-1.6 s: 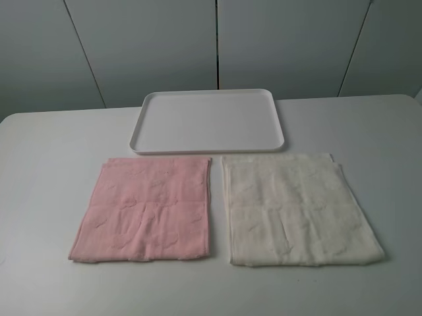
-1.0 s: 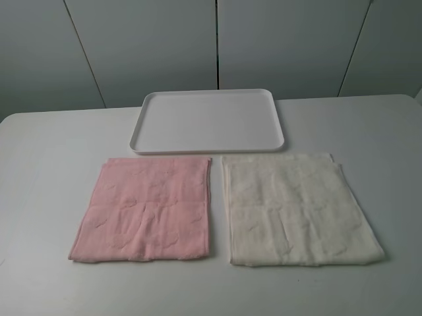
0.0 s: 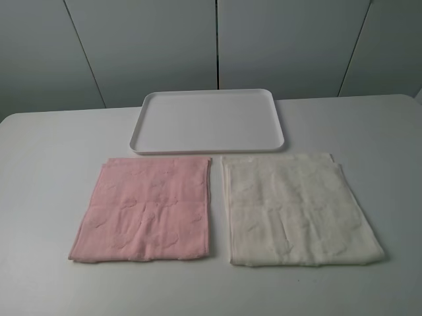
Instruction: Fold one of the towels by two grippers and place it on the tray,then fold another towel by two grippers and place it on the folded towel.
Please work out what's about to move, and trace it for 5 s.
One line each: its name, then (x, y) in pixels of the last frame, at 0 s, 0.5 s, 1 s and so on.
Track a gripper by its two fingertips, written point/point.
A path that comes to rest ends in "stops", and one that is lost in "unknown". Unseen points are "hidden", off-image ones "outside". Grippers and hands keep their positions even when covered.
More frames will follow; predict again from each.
left gripper: outside outside outside (37, 150)/(20, 109) (55, 205)/(55, 165) (53, 251)/(62, 207) (58, 262)/(72, 218) (63, 267)/(77, 223) (68, 271)/(82, 227) stops
right gripper: outside outside outside (336, 132)/(378, 102) (267, 176)/(286, 124) (233, 226)/(235, 171) (219, 259)/(218, 212) (203, 271)/(204, 224) (187, 282)/(191, 236) (189, 290)/(194, 244) (192, 287)/(196, 250)

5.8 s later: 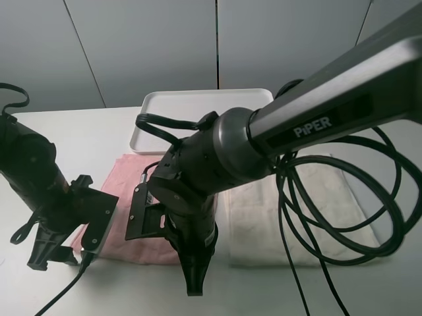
pink towel: (152, 209) (155, 210) (156, 206) (161, 189) (164, 178) stops
left gripper: (78, 264)/(91, 227) (90, 242)/(92, 237) (95, 234)/(96, 230) (106, 205)/(106, 200) (112, 184)/(113, 179) (116, 175)/(117, 170) (121, 166)/(122, 162) (111, 164)/(117, 161) (96, 166)/(116, 164) (89, 172)/(117, 172) (88, 177)/(116, 179)
right gripper: (196, 263)/(197, 257) (196, 261)/(197, 255) (197, 245)/(198, 240) (198, 206)/(199, 201) (192, 180)/(194, 176) (189, 171)/(191, 167) (186, 161)/(189, 157) (181, 163)/(200, 154) (186, 170)/(220, 152) (191, 174)/(231, 151) (190, 175)/(229, 152)

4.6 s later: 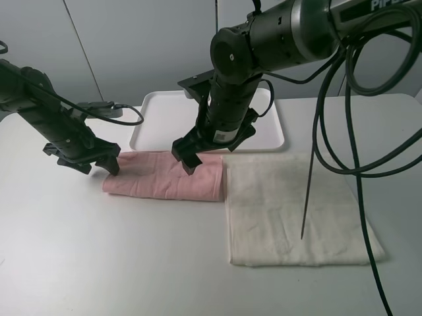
pink towel: (164, 176) (164, 176) (160, 179) (155, 184) (154, 185) (154, 185) (154, 185) (153, 185) (149, 185) (133, 186) (124, 188)
left gripper: (88, 173)/(117, 174) (88, 178)/(116, 180) (80, 185)/(109, 188) (72, 190)/(102, 194) stops
right gripper: (191, 174)/(231, 151) (189, 176)/(229, 152) (191, 186)/(229, 163) (188, 184)/(226, 161) (183, 188)/(220, 166) (183, 192)/(218, 174) (184, 196)/(216, 182) (188, 194)/(205, 186) (185, 190)/(190, 186) (151, 182)/(155, 179) (127, 186)/(131, 184)

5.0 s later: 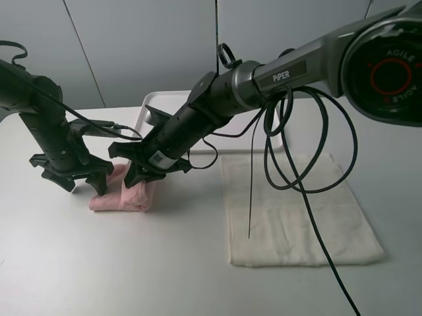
pink towel: (124, 188) (121, 189) (117, 188) (114, 187) (111, 184) (111, 182) (111, 182) (111, 182) (118, 166) (151, 122) (192, 108)
left gripper: (71, 191)/(102, 195) (71, 191)/(102, 195) (62, 178)/(93, 185) (56, 152)/(88, 160) (49, 129)/(82, 139) (51, 129)/(83, 138) (54, 130)/(86, 138) (54, 130)/(86, 138) (54, 131)/(87, 139) (56, 132)/(88, 140) (58, 133)/(89, 140)
right gripper: (127, 186)/(131, 184) (112, 186)/(117, 185) (113, 186)/(118, 184) (107, 182)/(112, 180) (83, 175)/(109, 182) (121, 162)/(151, 171) (122, 167)/(152, 177) (122, 180)/(143, 184) (134, 163)/(140, 163) (163, 116)/(168, 116) (202, 99)/(211, 100)

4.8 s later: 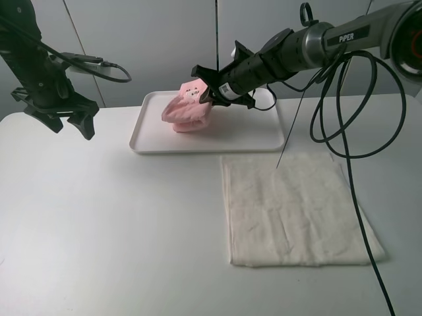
pink towel: (189, 107) (197, 111) (205, 116) (205, 116) (205, 116) (205, 116) hidden hidden (205, 116) stops
left gripper: (57, 133)/(89, 140) (58, 133)/(90, 140) (59, 134)/(91, 140) (83, 136)/(113, 143) (139, 151)/(160, 158) (223, 219)/(218, 195) (239, 257)/(236, 226) (240, 262)/(239, 231) (241, 269)/(240, 237) (244, 278)/(243, 245) (242, 281)/(241, 248)
right gripper: (200, 101)/(204, 102) (206, 93)/(227, 97) (213, 86)/(249, 92) (265, 95)/(303, 86) (326, 157)/(350, 144) (391, 230)/(389, 196) (406, 258)/(406, 216) (404, 274)/(403, 227) (396, 280)/(393, 234) (394, 281)/(390, 236) (395, 290)/(389, 244)

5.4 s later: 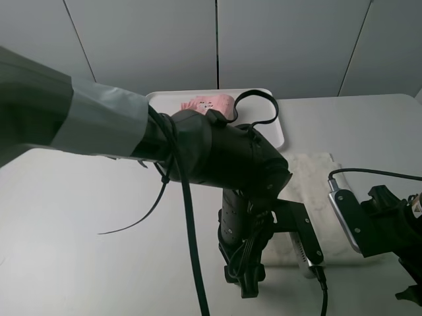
cream towel: (296, 211) (296, 212) (297, 213) (297, 215) (297, 215) (298, 212) (299, 208) (298, 189) (298, 179) (297, 175) (297, 172)
left gripper: (240, 283)/(239, 250) (240, 283)/(239, 250) (240, 283)/(239, 250) (240, 280)/(239, 251) (240, 264)/(240, 255) (243, 252)/(243, 247) (248, 240)/(248, 235) (242, 199)/(242, 194) (236, 177)/(237, 173) (232, 161)/(233, 157) (228, 155)/(229, 151)
right gripper: (396, 296)/(388, 250) (384, 283)/(379, 251) (373, 269)/(370, 252) (363, 258)/(363, 253) (363, 258)/(363, 252) (361, 249)/(361, 244) (357, 238)/(357, 232) (359, 204)/(360, 197) (357, 180)/(358, 176) (352, 167)/(353, 163) (346, 156)/(347, 152)

